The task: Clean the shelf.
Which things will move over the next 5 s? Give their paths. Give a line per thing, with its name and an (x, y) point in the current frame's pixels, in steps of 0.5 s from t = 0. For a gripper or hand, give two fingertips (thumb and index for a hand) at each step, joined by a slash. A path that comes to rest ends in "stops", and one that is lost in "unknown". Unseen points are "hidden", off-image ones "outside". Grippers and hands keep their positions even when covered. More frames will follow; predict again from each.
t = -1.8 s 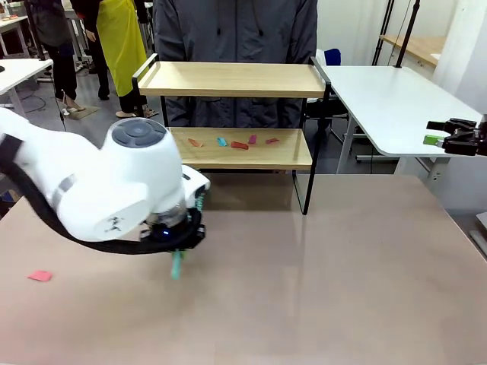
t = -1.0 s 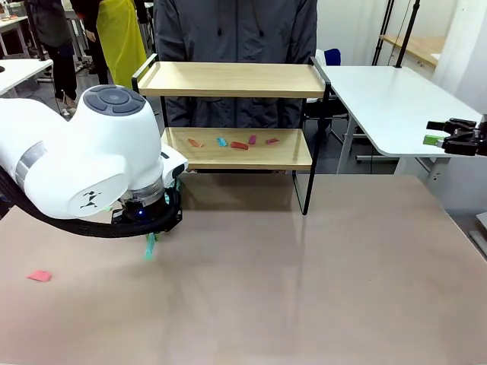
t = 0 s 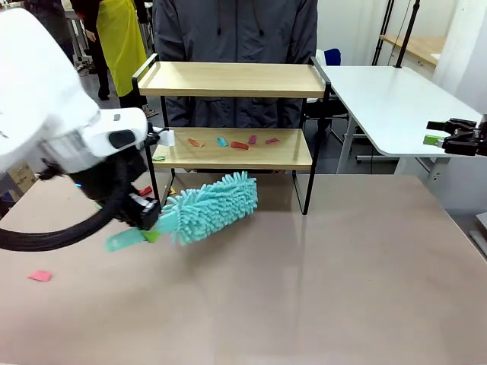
teal microfiber duster: (186, 215) (148, 235) (109, 254) (85, 267) (84, 268) (84, 268) (84, 268) (84, 268) (84, 268) (84, 268) (131, 205)
human hand: outside outside outside outside outside outside (243, 117)/(247, 122) (229, 127)/(233, 134) (227, 129)/(231, 136) stops
robot's left gripper: (156, 238)/(151, 236) (52, 278)/(51, 275) outside outside outside outside outside outside outside outside (59, 218)/(59, 214)

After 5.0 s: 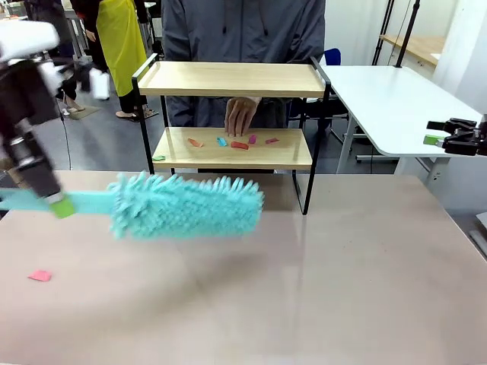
teal microfiber duster: (131, 205) (212, 159) (250, 142) (275, 133) (282, 141) (279, 145) (235, 145) (167, 145) (159, 143) (168, 141) (149, 169)
orange paper scrap: (196, 143) (196, 143) hidden hidden hidden hidden hidden hidden (126, 205) stops
blue paper scrap: (221, 141) hidden hidden (221, 141) hidden (221, 141) hidden hidden (132, 202) (132, 202) hidden
red paper scrap: (240, 145) hidden hidden (240, 145) hidden (240, 145) hidden hidden (140, 224) stops
magenta paper scrap: (253, 139) hidden hidden hidden hidden hidden hidden hidden (196, 183) (196, 183) hidden
magenta paper scrap: (272, 141) hidden hidden hidden hidden hidden hidden hidden (154, 206) (154, 206) hidden
green paper scrap: (159, 158) hidden hidden (159, 158) (159, 158) (159, 158) (159, 158) hidden (180, 215) stops
human hand: (226, 129)/(230, 136) (250, 103)/(253, 107) outside outside outside outside outside outside outside outside outside
robot's left gripper: (59, 218)/(59, 214) (174, 172)/(170, 171) (228, 153)/(223, 152) (259, 155)/(253, 154) (280, 169)/(274, 169) (283, 175)/(277, 175) (235, 177)/(229, 177) (146, 177)/(140, 176) (146, 174)/(139, 172) (160, 155)/(153, 153) (129, 177)/(125, 175)

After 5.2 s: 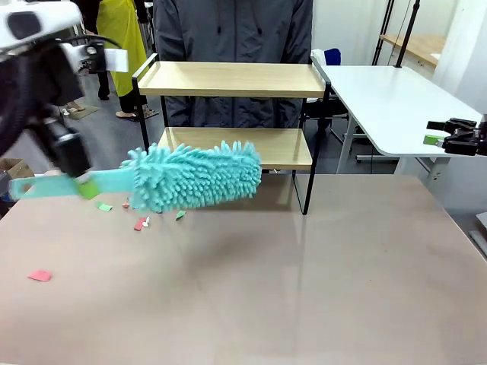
teal microfiber duster: (141, 180) (110, 234) (109, 234) (109, 234) (134, 211) (158, 199) (181, 202) (205, 205) (209, 207) stops
robot's left gripper: (84, 198)/(81, 196) (8, 228)/(11, 224) (9, 229)/(12, 224) (9, 228)/(11, 224) (19, 212)/(21, 208) (88, 213)/(90, 209) (126, 221)/(127, 216) (134, 223)/(136, 218) stops
robot's right gripper: (427, 127)/(425, 139) (427, 127)/(425, 139) (427, 127)/(425, 139) (427, 127)/(425, 139) (423, 110)/(424, 124) (405, 75)/(418, 85) (372, 116)/(390, 125) (359, 151)/(375, 164) (355, 152)/(371, 164) (343, 174)/(350, 195) (339, 167)/(349, 189)

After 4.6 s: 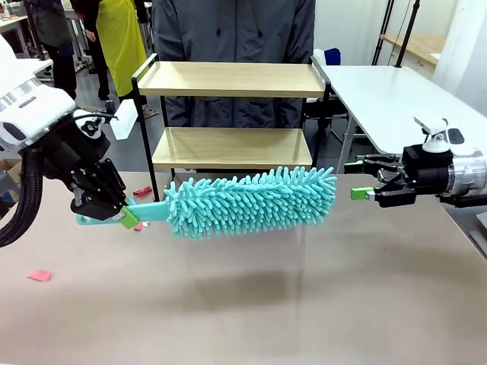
teal microfiber duster: (209, 207) (209, 207) (209, 207) (209, 207) (208, 208) (208, 208) (208, 209) (208, 210) (208, 210) (208, 211) (219, 176)
robot's left gripper: (134, 224)/(135, 219) (134, 224)/(135, 219) (134, 224)/(135, 219) (134, 224)/(135, 219) (134, 224)/(135, 219) (132, 224)/(133, 220) (132, 224)/(133, 220) (129, 230)/(134, 213) (115, 198)/(122, 172) (30, 172)/(48, 143) (20, 177)/(39, 148)
robot's right gripper: (344, 172)/(351, 193) (339, 167)/(349, 189) (324, 174)/(342, 199) (307, 180)/(325, 204) (286, 189)/(302, 212) (277, 196)/(287, 211) (277, 200)/(282, 208) (279, 203)/(282, 207) (279, 204)/(282, 208) (279, 204)/(282, 208) (286, 186)/(288, 190)

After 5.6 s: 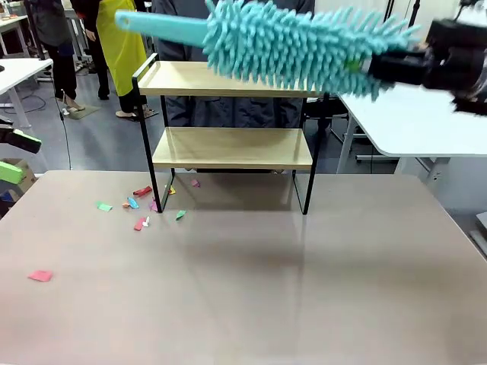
teal microfiber duster: (268, 46) (329, 14) (428, 11) (422, 73) (409, 118) (408, 118) (408, 117) (408, 117) (407, 117) (407, 115) (406, 110)
human hand: outside outside outside outside outside outside outside (363, 113)/(353, 131) (365, 93)/(353, 110) (364, 91)/(352, 109) (363, 88)/(352, 106)
robot's right gripper: (340, 52)/(341, 55) (386, 24)/(384, 25) (479, 24)/(475, 24) (452, 83)/(448, 83) (431, 126)/(427, 127) (429, 126)/(425, 127) (430, 126)/(426, 127) (430, 127)/(426, 127) (430, 126)/(426, 127) (438, 127)/(422, 128) (462, 99)/(444, 95)

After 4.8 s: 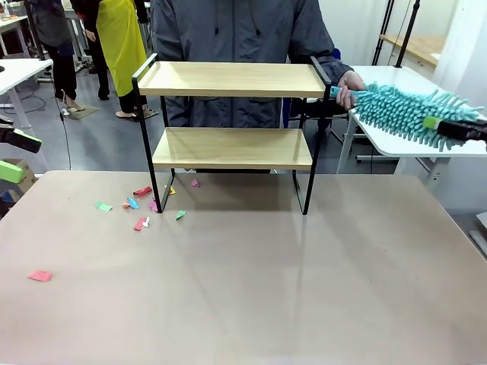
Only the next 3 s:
teal microfiber duster: (407, 113) (406, 111) (409, 112) (411, 112) (382, 123) (339, 141) hidden
human hand: (363, 90)/(352, 108) (363, 88)/(352, 106) (366, 90)/(354, 107) (369, 90)/(356, 108) (348, 104)/(337, 117) (316, 125)/(307, 132) outside
robot's right gripper: (448, 122)/(426, 122) outside outside outside stops

